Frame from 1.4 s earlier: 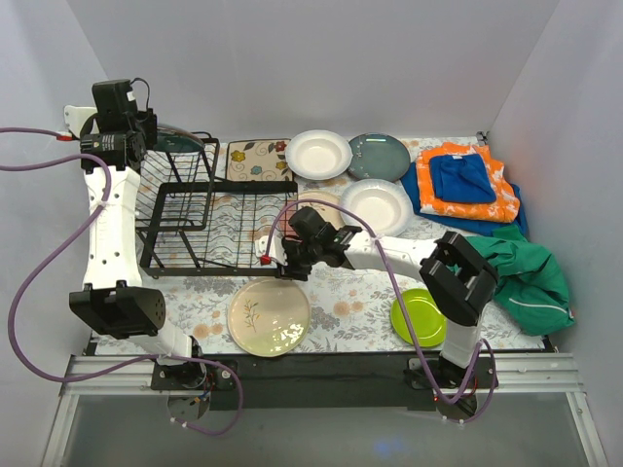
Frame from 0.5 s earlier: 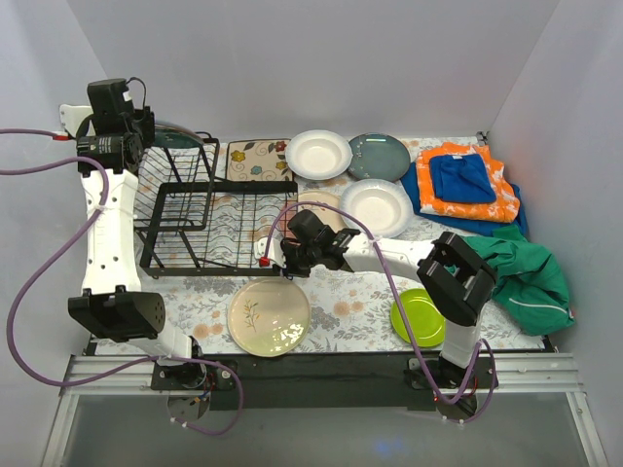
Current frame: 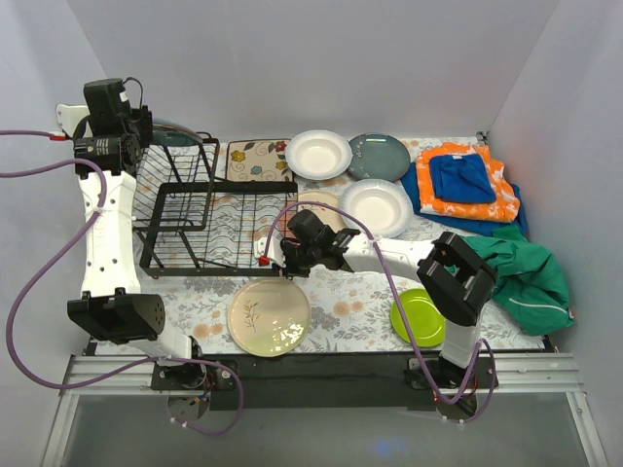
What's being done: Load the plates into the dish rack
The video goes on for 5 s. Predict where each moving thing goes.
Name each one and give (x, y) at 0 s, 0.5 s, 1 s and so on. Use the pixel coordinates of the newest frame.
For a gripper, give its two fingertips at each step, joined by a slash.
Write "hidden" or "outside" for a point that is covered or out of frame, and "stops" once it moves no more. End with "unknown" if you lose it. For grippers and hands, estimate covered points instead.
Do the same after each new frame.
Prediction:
cream and pale green plate with sprig: (269, 316) (268, 318) (267, 320) (266, 324) (264, 328) (264, 333) (263, 337) stops
cream and pink plate with sprig: (314, 221) (316, 222) (317, 223) (318, 225) (320, 227) (321, 229) stops
robot's left gripper: (145, 121)/(144, 116) (146, 123)/(146, 118) (146, 122)/(145, 118) (145, 122)/(145, 118) (146, 122)/(146, 118) (147, 122)/(146, 117) (147, 122)/(147, 117) (148, 121)/(148, 116) (150, 120)/(149, 115) (150, 114)/(149, 94) (155, 112)/(153, 91)
robot's right gripper: (280, 275)/(280, 273) (279, 275)/(279, 274) (277, 278)/(277, 276) (274, 282)/(274, 280) (270, 286)/(270, 285) (268, 288)/(267, 286) (264, 295)/(263, 289) (263, 298)/(259, 280) (260, 288)/(258, 266) (265, 278)/(263, 255) (271, 273)/(270, 250)

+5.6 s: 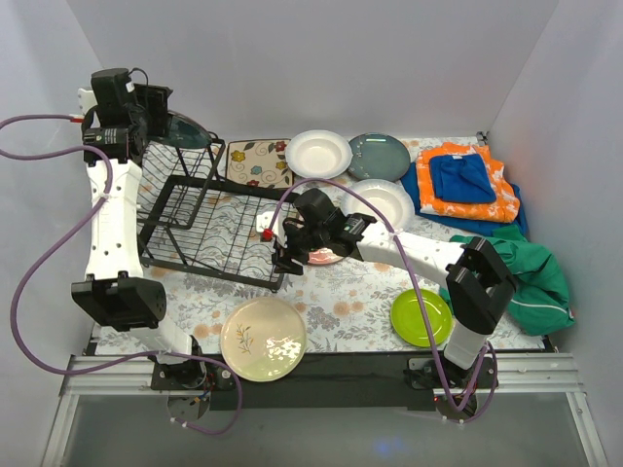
large dark teal speckled plate: (178, 130) (179, 131) (179, 132) (178, 132) (177, 131) (176, 130) (174, 128) (173, 125) (173, 121) stops
robot's left gripper: (171, 113)/(170, 92) (183, 123)/(183, 101) (178, 130)/(178, 103) (167, 130)/(166, 108) (161, 117)/(161, 114) (160, 113)/(159, 110) (159, 113)/(158, 110) (156, 111)/(156, 108) (153, 99)/(153, 96) (152, 100)/(152, 97) (147, 102)/(147, 98)

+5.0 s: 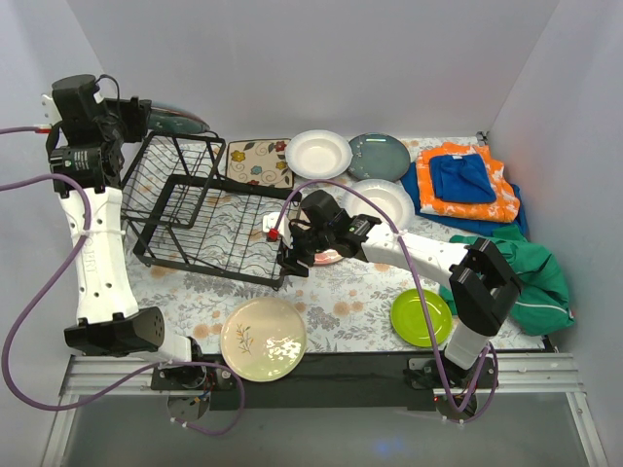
large dark teal speckled plate: (170, 119) (170, 127) (173, 132) (177, 136) (180, 135) (181, 132) (180, 130) (179, 128) (175, 131) (175, 134) (178, 136)
robot's left gripper: (147, 104)/(147, 101) (148, 113)/(148, 109) (150, 114)/(150, 111) (156, 120)/(155, 117) (161, 122)/(160, 118) (157, 108)/(156, 104) (158, 109)/(157, 105) (157, 112)/(157, 109) (150, 118)/(150, 115) stops

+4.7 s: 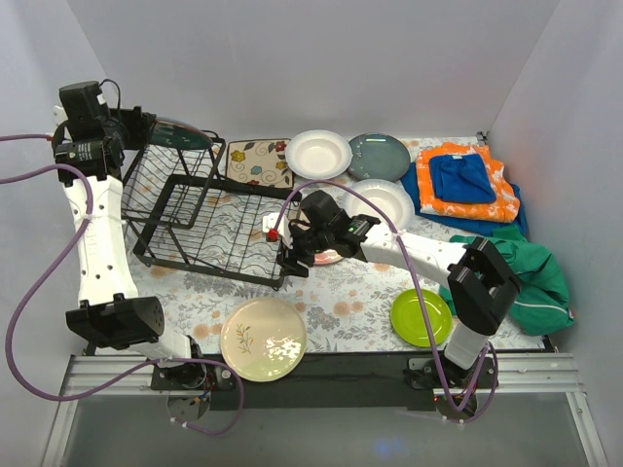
robot's left gripper: (152, 119)/(152, 115) (156, 121)/(155, 113) (156, 114)/(153, 93) (146, 140)/(142, 106) (143, 207)/(161, 177) (177, 243)/(199, 223) (199, 253)/(217, 232) (209, 254)/(222, 231) (214, 254)/(228, 234) (218, 255)/(230, 234) (220, 257)/(231, 235)
robot's right gripper: (280, 274)/(280, 252) (280, 274)/(280, 252) (280, 273)/(280, 251) (297, 276)/(295, 251) (348, 242)/(357, 226) (375, 229)/(388, 211) (380, 252)/(388, 228) (380, 231)/(393, 208) (370, 256)/(374, 230) (379, 256)/(384, 231) (375, 252)/(380, 225)

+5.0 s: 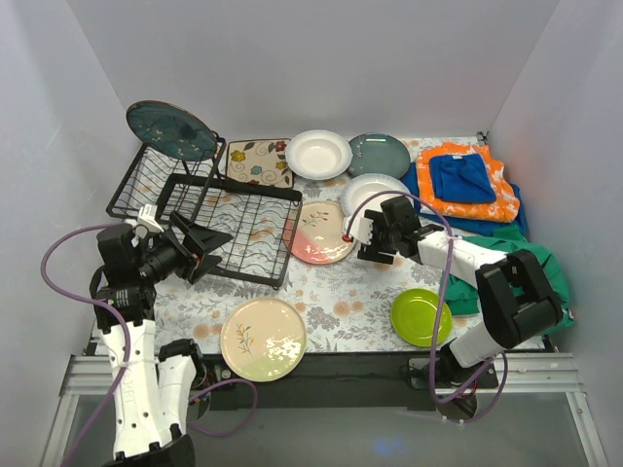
white deep plate with ribbed rim: (377, 201) (377, 201) (380, 199) (380, 207) (377, 217) (371, 225) (366, 228) (367, 226) (370, 226) (368, 225) (365, 224)
robot's left gripper: (220, 257)/(230, 235) (220, 251)/(229, 228) (236, 250)/(246, 226) (264, 237)/(276, 211) (286, 236)/(298, 208) (308, 238)/(322, 211) (327, 240)/(342, 216) (343, 229)/(347, 223) (345, 220)/(346, 219) (344, 214)/(346, 212) (339, 215)/(341, 214)
robot's right gripper: (376, 252)/(380, 226) (376, 241)/(380, 224) (379, 218)/(379, 218) (382, 228)/(382, 228) (383, 236)/(383, 236) (369, 241)/(369, 241) (368, 240)/(368, 240) (367, 238)/(367, 238) (364, 238)/(364, 238) (362, 246)/(364, 241) (362, 259)/(367, 246)

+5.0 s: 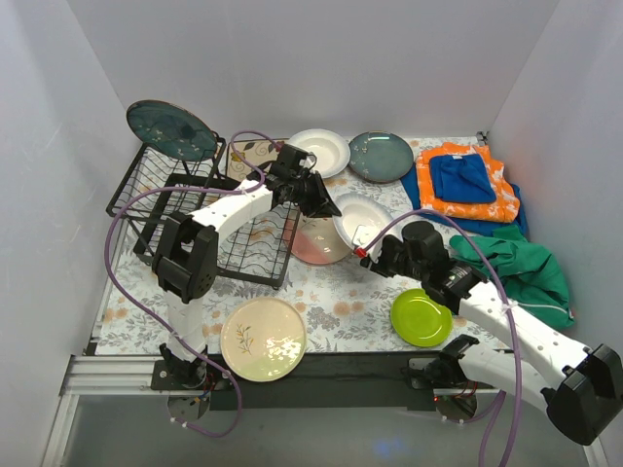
white deep plate with ribbed rim: (365, 224) (362, 224) (355, 226) (341, 234) (339, 239) (339, 240) (337, 242) (336, 242) (332, 241) (324, 238) (303, 222)
robot's left gripper: (339, 215)/(341, 214) (336, 213)/(338, 212) (330, 210)/(332, 209) (320, 212)/(321, 213) (320, 215)/(321, 216) (322, 214)/(323, 215) (320, 217)/(321, 218) (302, 200)/(318, 209) (271, 174)/(299, 182) (236, 123)/(272, 127) (220, 111)/(259, 110)
robot's right gripper: (362, 258)/(367, 246) (363, 268)/(369, 251) (360, 266)/(369, 245) (364, 226)/(379, 206) (361, 226)/(370, 203) (351, 238)/(354, 225) (351, 235)/(352, 233) (355, 228)/(356, 227) (352, 231)/(353, 229) (342, 226)/(343, 224) (323, 205)/(324, 202)

